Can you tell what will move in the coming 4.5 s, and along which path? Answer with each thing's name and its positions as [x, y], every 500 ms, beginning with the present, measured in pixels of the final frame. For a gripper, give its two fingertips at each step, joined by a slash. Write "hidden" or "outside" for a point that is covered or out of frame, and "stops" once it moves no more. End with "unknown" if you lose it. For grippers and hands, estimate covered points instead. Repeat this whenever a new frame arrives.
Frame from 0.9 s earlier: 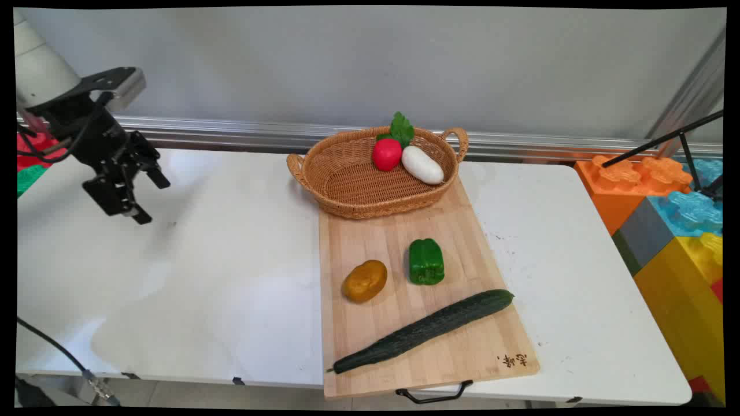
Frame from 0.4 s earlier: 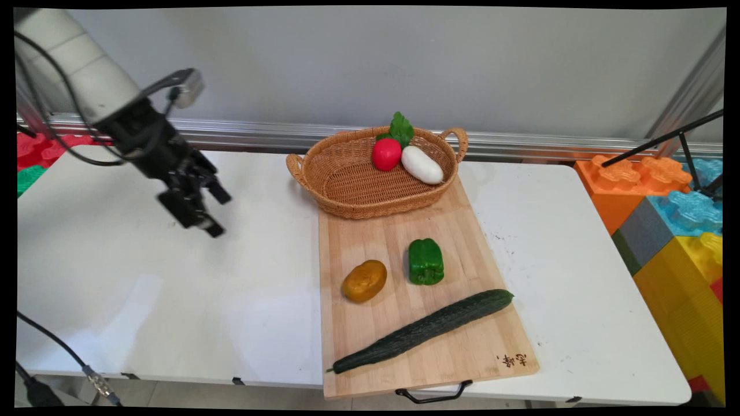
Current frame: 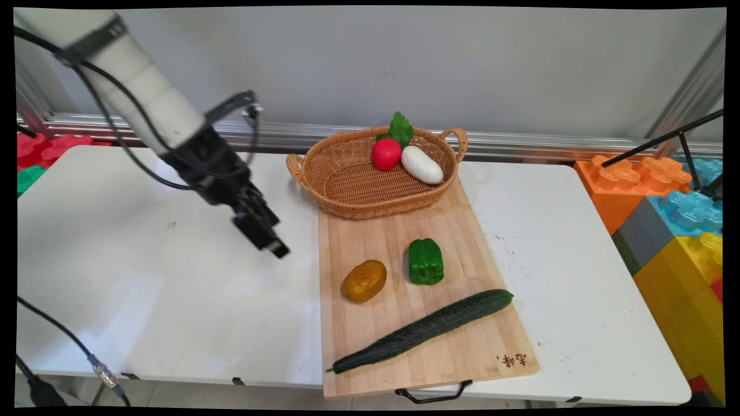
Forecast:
brown potato: [364, 281] [364, 281] [365, 281] [367, 283] [369, 285] [382, 262] [399, 183] [371, 145] [345, 136] [334, 155]
black robot gripper: [284, 254]/[274, 222] [333, 276]/[317, 245] [367, 290]/[349, 260] [371, 294]/[355, 266] [376, 297]/[361, 272] [391, 274]/[375, 247] [409, 193]/[393, 170] [381, 153]/[366, 134] [354, 144]/[340, 126] [346, 156]/[331, 138]

